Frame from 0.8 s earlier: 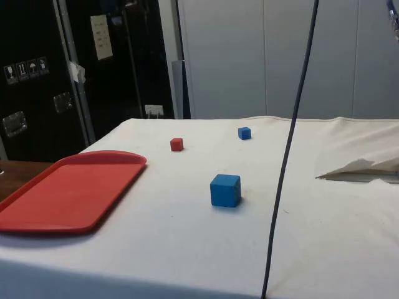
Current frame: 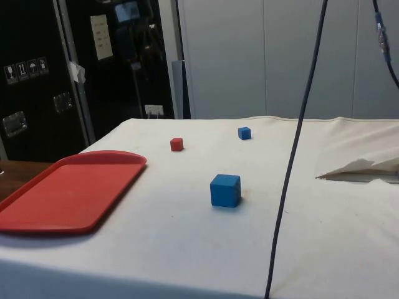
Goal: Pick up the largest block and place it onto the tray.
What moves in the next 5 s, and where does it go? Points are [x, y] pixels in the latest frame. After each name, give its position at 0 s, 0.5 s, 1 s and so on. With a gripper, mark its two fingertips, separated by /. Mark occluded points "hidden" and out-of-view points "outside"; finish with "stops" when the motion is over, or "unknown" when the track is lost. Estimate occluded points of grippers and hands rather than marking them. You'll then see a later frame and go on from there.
large blue block: [226, 191] [226, 191] [226, 191] [226, 191] [226, 191] [226, 191] [226, 191] [226, 191] [223, 187] [218, 182] [206, 173]
black robot gripper: [138, 72]/[152, 65] [148, 86]/[164, 81] [159, 100]/[176, 94] [173, 114]/[188, 104] [183, 132]/[195, 120] [195, 153]/[206, 138] [206, 172]/[217, 154] [216, 187]/[227, 169] [218, 191]/[229, 174] [214, 188]/[225, 172] [202, 179]/[214, 164]

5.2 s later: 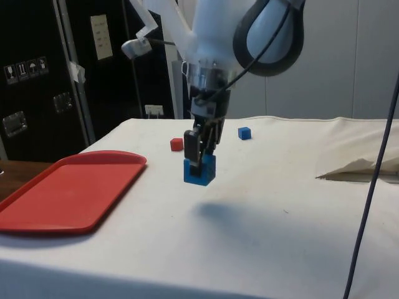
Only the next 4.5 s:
large blue block: [199, 169] [182, 157] [167, 148] [151, 138] [133, 138] [114, 141] [96, 148] [92, 168] [94, 180] [94, 180]
black robot gripper: [195, 174]/[208, 159] [176, 163]/[190, 148] [160, 153]/[175, 139] [144, 144]/[161, 130] [126, 144]/[143, 130] [106, 146]/[124, 133] [88, 153]/[106, 140] [84, 173]/[102, 159] [81, 183]/[110, 166] [75, 169]/[105, 153]

